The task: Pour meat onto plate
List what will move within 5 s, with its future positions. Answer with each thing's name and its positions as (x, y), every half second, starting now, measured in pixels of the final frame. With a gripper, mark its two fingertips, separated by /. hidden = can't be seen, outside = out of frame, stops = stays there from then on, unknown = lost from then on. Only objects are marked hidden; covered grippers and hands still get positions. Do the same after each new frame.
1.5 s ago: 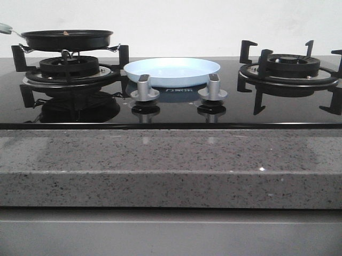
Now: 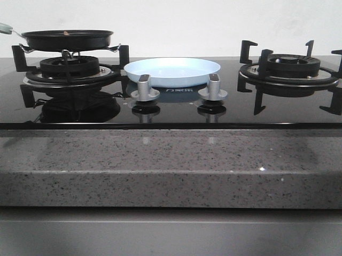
light blue plate: (172, 73) (172, 73) (172, 73) (172, 73) (172, 68) (174, 55) (175, 42) (177, 43) (181, 69) (181, 76) (181, 76)
robot's right gripper: outside outside (252, 25)/(273, 28) (218, 43)/(235, 46) (203, 63)/(218, 65) (206, 69)/(212, 70) (207, 66)/(208, 66) (221, 7)/(223, 7) (229, 41)/(230, 42) (229, 59)/(231, 60) (230, 59)/(231, 59)

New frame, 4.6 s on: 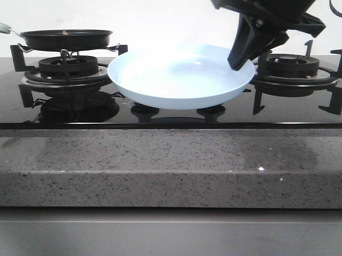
black frying pan: (65, 41) (65, 41) (65, 41) (65, 41) (65, 41) (65, 41) (67, 38) (72, 31) (107, 1) (145, 10) (154, 7)
brown meat pieces: (66, 38) (66, 38) (66, 38) (66, 38) (66, 38) (66, 38) (68, 36) (73, 29) (119, 0) (151, 18) (155, 19)

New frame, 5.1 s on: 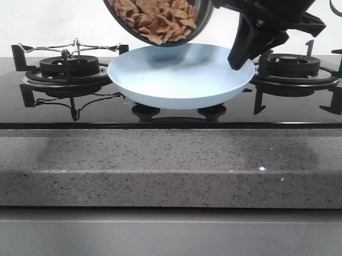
black frying pan: (156, 6) (158, 5) (155, 5) (122, 3) (88, 1) (68, 18) (67, 35) (68, 40) stops
brown meat pieces: (156, 19) (169, 48) (176, 76) stops

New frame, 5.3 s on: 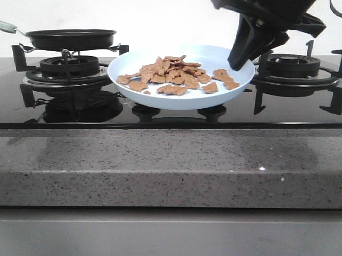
light blue plate: (181, 76) (181, 76) (193, 23) (187, 38) (182, 71) (181, 74) stops
brown meat pieces: (176, 76) (176, 76) (187, 23) (182, 39) (177, 71) (175, 74) stops
robot's right gripper: (230, 59)/(231, 59) (229, 59)/(231, 60) (241, 9)/(243, 9) (227, 27)/(228, 28) (219, 62)/(220, 62) (211, 59)/(226, 63) (224, 7)/(243, 14) outside outside outside outside

